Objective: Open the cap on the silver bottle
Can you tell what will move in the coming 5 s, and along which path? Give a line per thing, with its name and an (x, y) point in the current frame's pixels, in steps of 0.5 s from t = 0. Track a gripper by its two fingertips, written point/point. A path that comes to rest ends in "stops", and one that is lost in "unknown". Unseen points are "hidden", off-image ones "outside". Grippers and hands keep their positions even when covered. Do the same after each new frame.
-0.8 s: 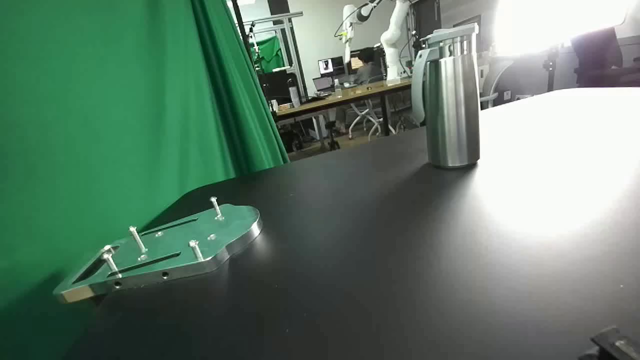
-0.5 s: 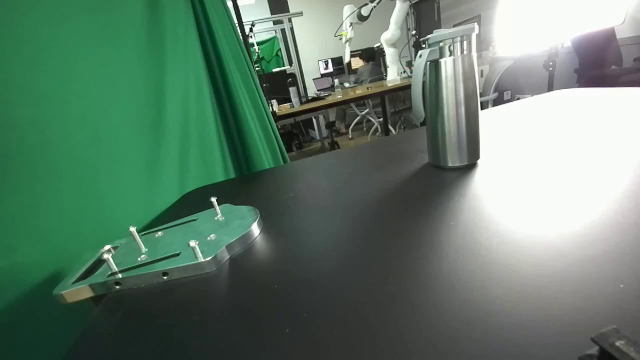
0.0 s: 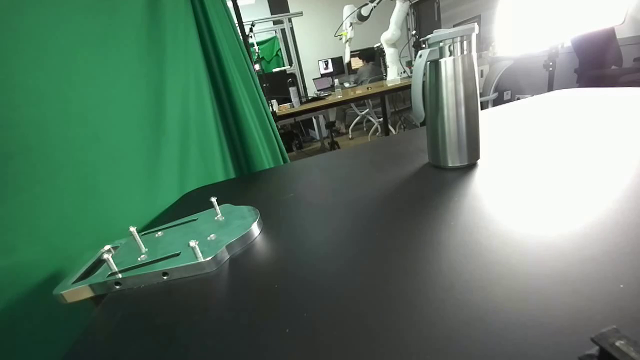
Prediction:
gray bottle cap: (449, 31) (449, 31) (449, 31) (449, 31) (449, 31) (450, 30) (452, 29) stops
black robot gripper: outside outside outside outside outside (445, 18)/(441, 18) (446, 25)/(442, 25) (447, 33)/(443, 33) (454, 31)/(450, 31) (448, 32)/(443, 32) (444, 21)/(439, 21)

